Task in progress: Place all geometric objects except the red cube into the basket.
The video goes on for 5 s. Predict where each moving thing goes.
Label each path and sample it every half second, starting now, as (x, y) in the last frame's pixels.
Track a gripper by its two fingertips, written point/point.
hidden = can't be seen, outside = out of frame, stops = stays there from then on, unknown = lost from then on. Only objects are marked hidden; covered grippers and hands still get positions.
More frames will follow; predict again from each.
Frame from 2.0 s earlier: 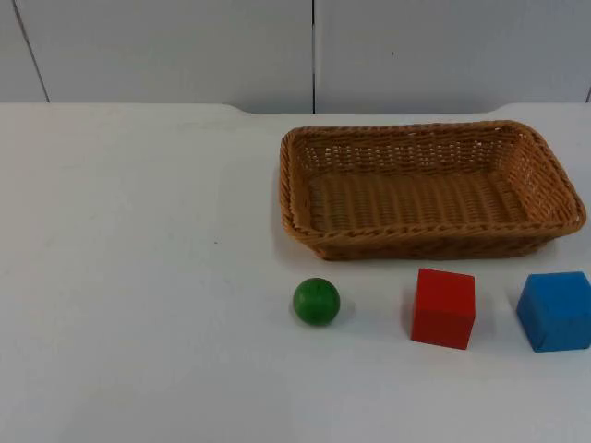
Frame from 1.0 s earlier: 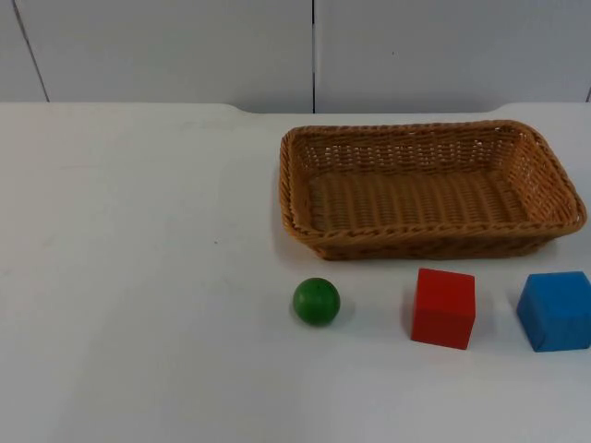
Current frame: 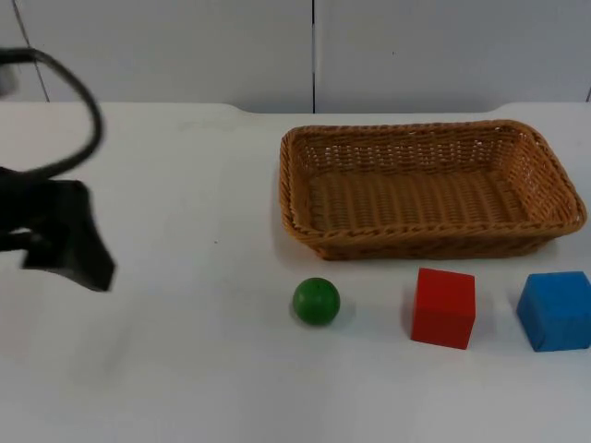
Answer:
green ball: (317, 302) (317, 302) (317, 302) (317, 302) (317, 302) (307, 279) (307, 203) (331, 206) (354, 209) (392, 213) (430, 217)
robot's left gripper: outside/(98, 282) (191, 251)/(275, 269) (268, 273)/(346, 301) (291, 285)/(351, 303) (303, 288)/(340, 299) (291, 262)/(330, 275) (292, 181)/(332, 196) (355, 118)/(389, 132) (335, 168)/(381, 195) (303, 128)/(368, 160) (247, 184)/(321, 216)

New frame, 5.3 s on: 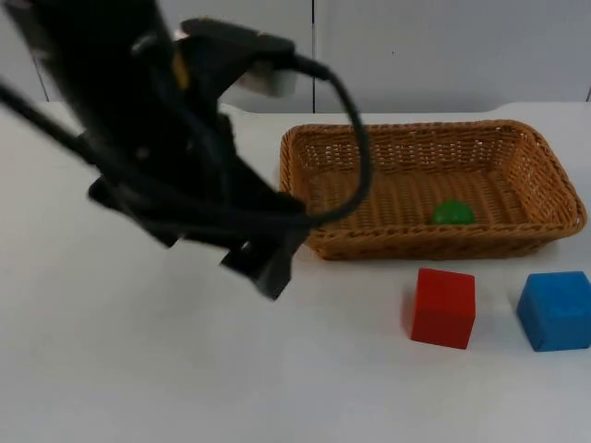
blue cube: (558, 311) (558, 311) (558, 311) (558, 311) (558, 311) (558, 311) (559, 311) (568, 298) (576, 234) (585, 170) (526, 131)
robot's left gripper: (178, 248)/(258, 284) (61, 247)/(154, 279) outside outside outside outside outside outside outside outside outside
robot's right gripper: outside outside outside outside outside (566, 272)/outside (546, 306)/outside (559, 315)/outside outside outside (528, 120)/(574, 119)

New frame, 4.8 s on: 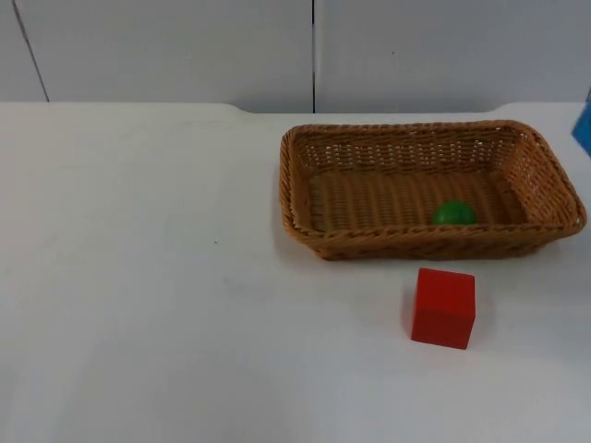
blue cube: (589, 132) (429, 130) (376, 182) (371, 195) stops
robot's right gripper: outside (399, 131)/(437, 123) (350, 187)/(384, 177) (342, 135)/(399, 122) outside outside outside outside outside outside outside

